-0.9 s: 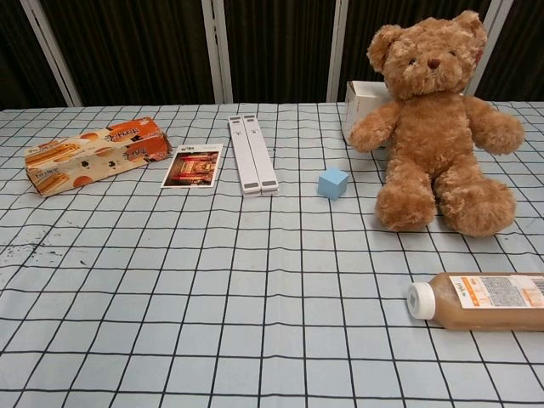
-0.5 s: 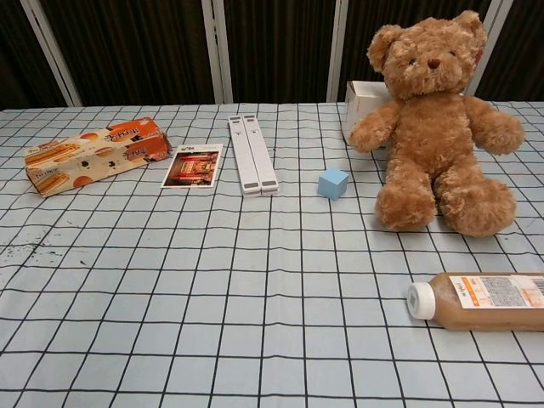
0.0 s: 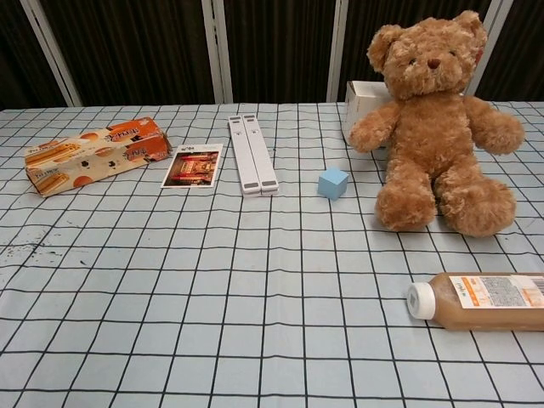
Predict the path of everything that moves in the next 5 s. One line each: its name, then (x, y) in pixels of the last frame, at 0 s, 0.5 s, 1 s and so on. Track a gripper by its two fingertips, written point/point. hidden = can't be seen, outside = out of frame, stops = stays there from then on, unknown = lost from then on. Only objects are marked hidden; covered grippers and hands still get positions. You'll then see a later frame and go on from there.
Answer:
black gripper with orange tips: outside outside (510, 136)/(505, 118) (501, 135)/(501, 118) (493, 135)/(494, 117) (489, 135)/(490, 117) (484, 133)/(490, 117) (482, 133)/(489, 117) (490, 131)/(497, 117) (494, 126)/(500, 113) (494, 132)/(499, 118)

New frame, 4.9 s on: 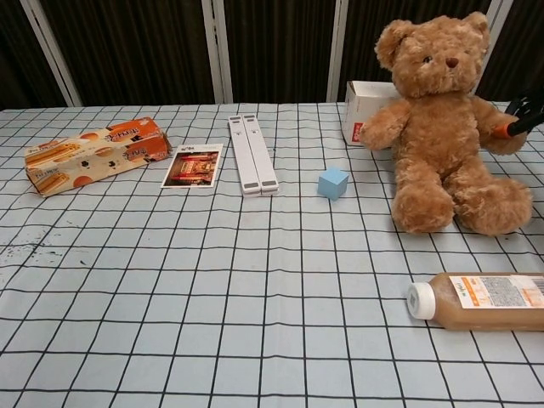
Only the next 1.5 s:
black gripper with orange tips: (494, 132)/(499, 118) (492, 131)/(498, 117) (502, 145)/(508, 125) outside

